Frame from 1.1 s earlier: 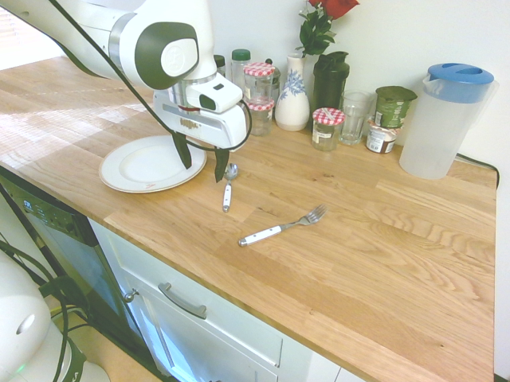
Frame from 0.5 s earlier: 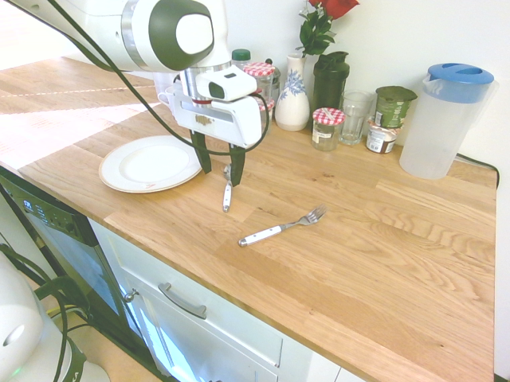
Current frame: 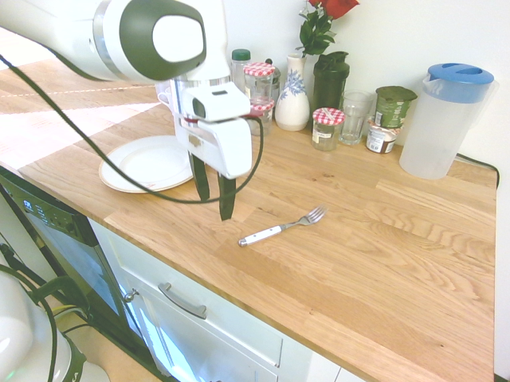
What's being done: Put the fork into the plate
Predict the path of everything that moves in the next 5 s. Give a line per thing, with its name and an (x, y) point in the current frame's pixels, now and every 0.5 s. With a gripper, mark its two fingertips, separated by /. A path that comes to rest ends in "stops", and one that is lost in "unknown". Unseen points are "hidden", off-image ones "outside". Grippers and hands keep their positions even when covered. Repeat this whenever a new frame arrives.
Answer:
white-handled fork: (284, 227) (284, 227) (284, 227) (284, 227) (285, 228) (288, 228) (294, 227) (278, 195) (235, 127) (203, 128) (173, 139)
gripper: (230, 221)/(211, 201) (260, 242)/(244, 216) (268, 249)/(255, 219) (270, 252)/(258, 221) (267, 250)/(260, 227) (268, 249)/(264, 236) (268, 244)/(267, 241) (272, 207)/(270, 203) (224, 132)/(222, 130) (166, 128)/(163, 126) (143, 139)/(140, 137)

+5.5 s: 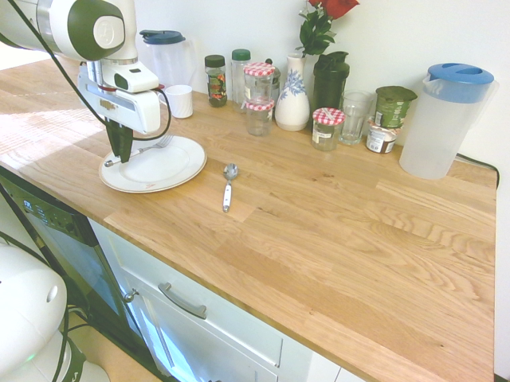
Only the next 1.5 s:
white-handled fork: (140, 151) (140, 161) (143, 167) (143, 169)
gripper: (129, 158)/(126, 156) (129, 168)/(126, 166) (133, 173)/(130, 171) (132, 175)/(130, 173)

